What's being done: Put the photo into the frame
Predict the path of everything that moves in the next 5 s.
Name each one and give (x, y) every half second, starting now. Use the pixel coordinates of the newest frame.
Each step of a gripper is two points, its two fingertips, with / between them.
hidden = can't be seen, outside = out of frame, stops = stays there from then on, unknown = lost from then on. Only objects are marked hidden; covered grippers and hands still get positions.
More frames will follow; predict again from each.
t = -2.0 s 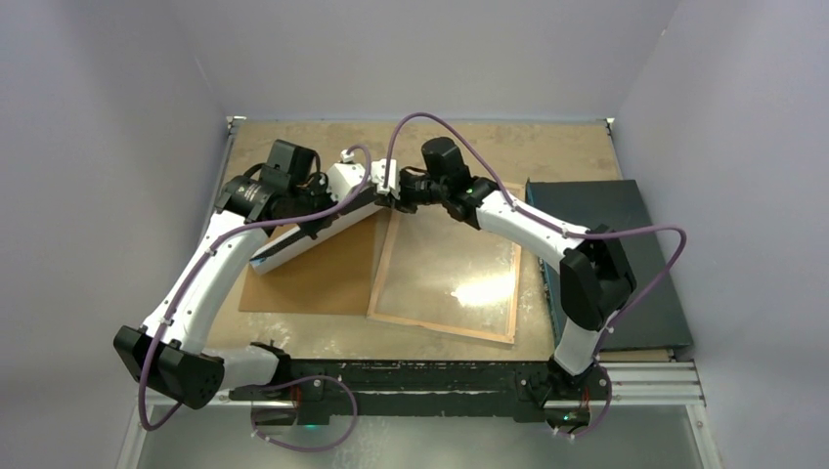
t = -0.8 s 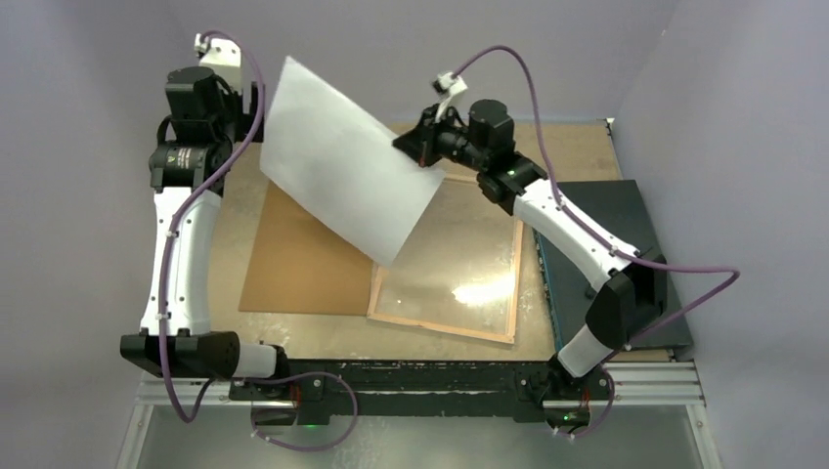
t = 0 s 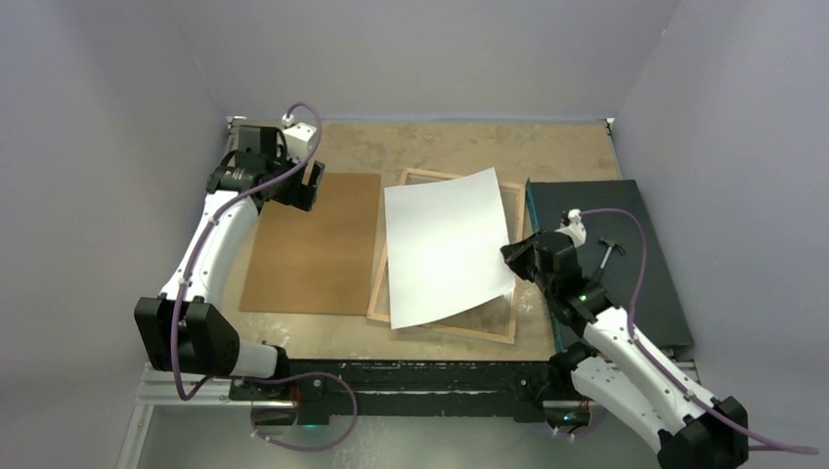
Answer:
robot's left gripper: (283, 186)/(314, 198) (291, 188)/(321, 200) (293, 189)/(323, 202) (294, 195)/(323, 208) (295, 196)/(323, 209) (296, 198)/(323, 209) (299, 199)/(325, 210) (313, 221)/(335, 232) (316, 219)/(337, 231) (317, 220)/(338, 231) (330, 229)/(346, 238)
robot's right gripper: (504, 248)/(504, 248) (520, 259)/(520, 259) (508, 262)/(508, 262) (489, 266)/(497, 273) (492, 267)/(502, 274) (497, 282)/(497, 282) (493, 281)/(493, 281) (482, 263)/(495, 272) (482, 240)/(514, 257) (491, 220)/(522, 235) (485, 219)/(514, 232)

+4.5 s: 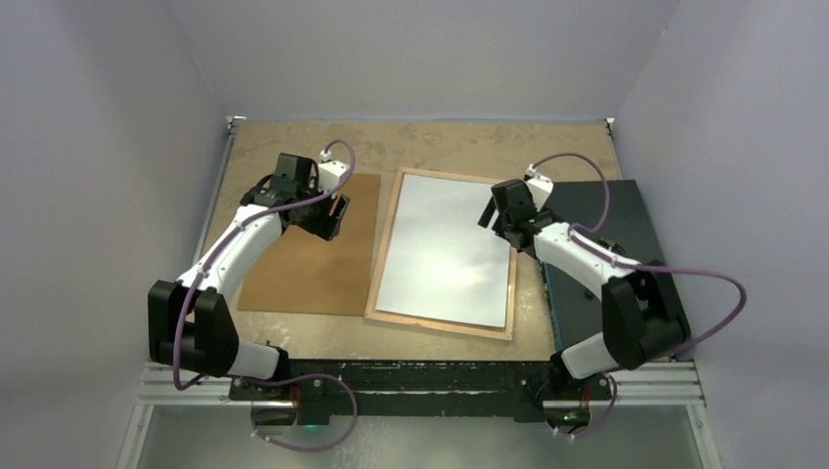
robot's left gripper: (317, 220)/(338, 231) (332, 230)/(349, 239) (351, 240)/(365, 249) (361, 239)/(373, 247) (363, 236)/(375, 244) (364, 230)/(376, 238) (365, 227)/(376, 235) (364, 227)/(375, 235) (364, 226)/(374, 233) (364, 227)/(374, 234) (370, 237)/(378, 243)
robot's right gripper: (491, 219)/(521, 234) (485, 219)/(513, 232) (485, 213)/(511, 226) (480, 210)/(503, 223) (487, 217)/(514, 231) (488, 218)/(515, 229) (501, 195)/(506, 197) (501, 200)/(504, 202) (512, 205)/(515, 207) (499, 206)/(522, 216) (490, 231)/(516, 244)

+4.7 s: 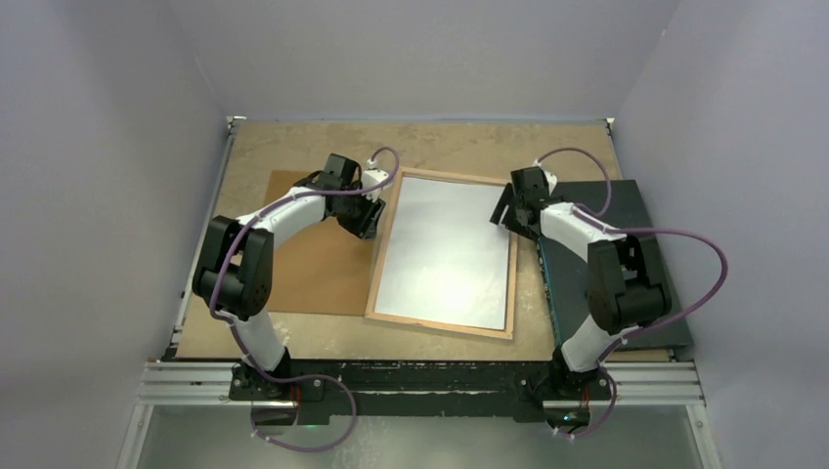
photo with white back: (446, 253) (440, 244) (434, 236) (426, 228) (411, 221) (394, 214) (389, 211) stops
wooden picture frame: (446, 253) (440, 244) (434, 234) (428, 226) (414, 218) (399, 211) (393, 209) (396, 209) stops
robot's left gripper: (365, 228)/(376, 236) (374, 241)/(379, 244) (371, 240)/(372, 241) (368, 238)/(370, 239) (370, 239)/(371, 240) (373, 240)/(374, 241) (369, 241)/(370, 241) (366, 197)/(367, 197) (371, 164)/(382, 170) (376, 159)/(391, 166) (379, 164)/(394, 169)
robot's right gripper: (498, 222)/(523, 233) (487, 230)/(512, 244) (484, 215)/(503, 228) (480, 187)/(488, 194) (458, 181)/(459, 185) (411, 180)/(407, 185) (398, 179)/(396, 187) (394, 176)/(399, 185) (392, 166)/(399, 176) (390, 160)/(397, 171) (388, 159)/(392, 170)

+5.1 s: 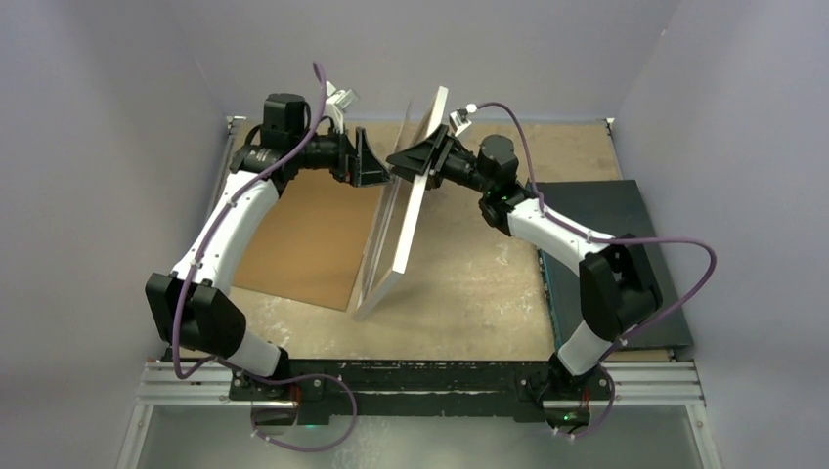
photo with white back: (386, 207) (376, 206) (367, 205) (361, 203) (360, 188) (353, 171) (331, 173) (323, 172) (321, 179) (321, 189) (331, 206)
wooden picture frame: (402, 211) (401, 211) (400, 211) (405, 212) (416, 216) (427, 226) (429, 240) (431, 248) (432, 249) (439, 249) (457, 251)
clear glazing sheet: (402, 211) (401, 211) (400, 211) (405, 212) (416, 216) (427, 226) (429, 240) (431, 248) (432, 249) (439, 249) (457, 251)
robot's left gripper: (378, 170)/(395, 177) (369, 170)/(387, 181) (358, 169)/(370, 178) (350, 172)/(357, 176) (358, 166)/(359, 167) (355, 129)/(357, 131) (328, 133)/(330, 134) (328, 137)/(330, 139) (325, 142)/(327, 143) (323, 148)/(325, 149) (338, 174)/(340, 175)
robot's right gripper: (387, 159)/(391, 169) (387, 158)/(389, 167) (387, 157)/(390, 166) (393, 159)/(397, 167) (435, 175)/(442, 183) (460, 206)/(470, 211) (477, 229)/(494, 233) (492, 222)/(512, 225) (453, 257)/(475, 259) (480, 266)/(502, 271) (437, 197)/(465, 208)

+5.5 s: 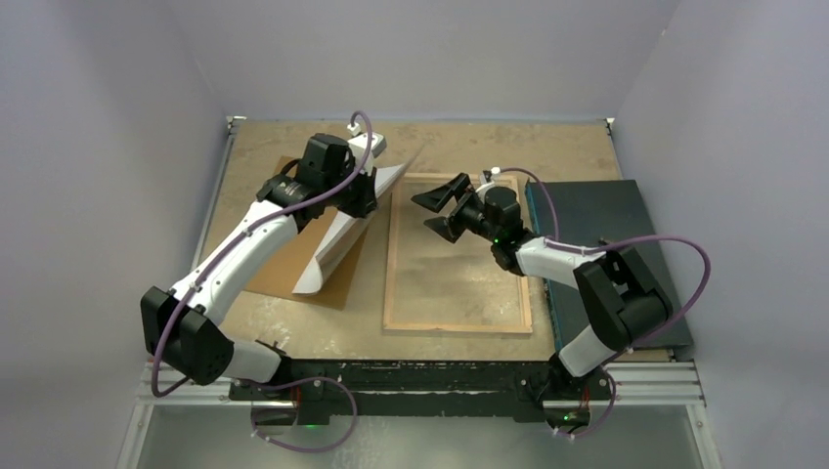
photo with white back: (350, 222) (355, 222) (358, 245) (359, 250) (359, 245) (348, 239) (331, 231) (329, 232) (329, 234) (328, 230) (316, 221)
clear glazing sheet: (457, 251) (457, 251) (457, 251) (457, 251) (457, 251) (457, 251) (453, 245) (447, 219) (463, 190) (464, 184) (434, 174)
robot's left gripper: (377, 205)/(379, 206) (389, 208)/(398, 212) (396, 223)/(409, 228) (333, 196)/(345, 201) (334, 226)/(344, 235) (310, 220)/(320, 227) (287, 211)/(297, 217) (286, 213)/(299, 221) (302, 183)/(324, 193) (330, 221)/(348, 235) (306, 208)/(327, 215)
robot's right gripper: (414, 198)/(425, 220) (403, 193)/(407, 215) (403, 211)/(408, 233) (405, 225)/(408, 238) (408, 230)/(409, 234) (410, 228)/(412, 232) (426, 206)/(426, 206) (474, 173)/(474, 173) (501, 142)/(501, 142) (504, 145)/(504, 145) (486, 149)/(486, 149)

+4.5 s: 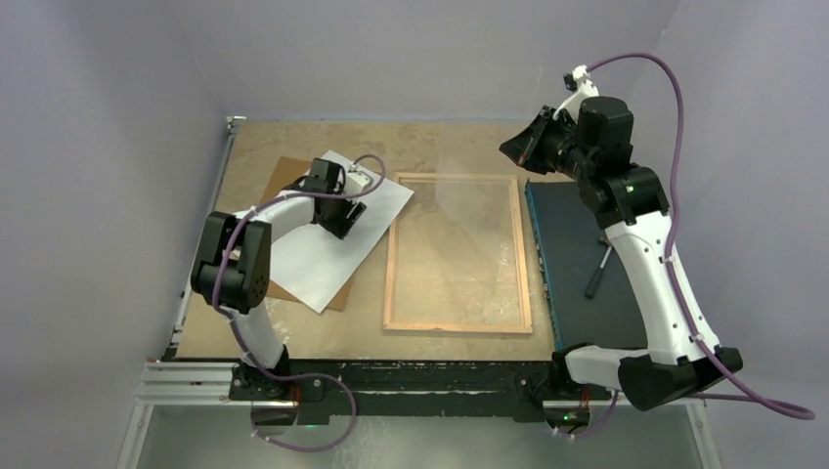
photo with white back: (328, 229) (315, 221) (308, 216) stops
clear glazing sheet: (464, 184) (432, 173) (409, 168) (402, 165) (402, 146) (408, 144) (415, 183) (425, 215) (441, 228) (453, 239) (459, 244)
robot's left gripper: (329, 219)/(346, 233) (305, 209)/(326, 216) (317, 157)/(336, 167) (322, 165)/(334, 175) (354, 181)/(366, 198) (356, 201)/(362, 211) (359, 204)/(359, 205) (358, 208)/(363, 209) (350, 225)/(365, 231) (363, 234)/(376, 241) (376, 236)/(391, 243)
robot's right gripper: (504, 145)/(504, 145) (484, 149)/(484, 149) (457, 169)/(457, 169) (458, 167)/(458, 167) (459, 153)/(459, 153) (462, 157)/(462, 157) (463, 178)/(466, 178) (461, 209)/(461, 209) (476, 202)/(476, 202) (486, 209)/(486, 209) (507, 201)/(507, 201)

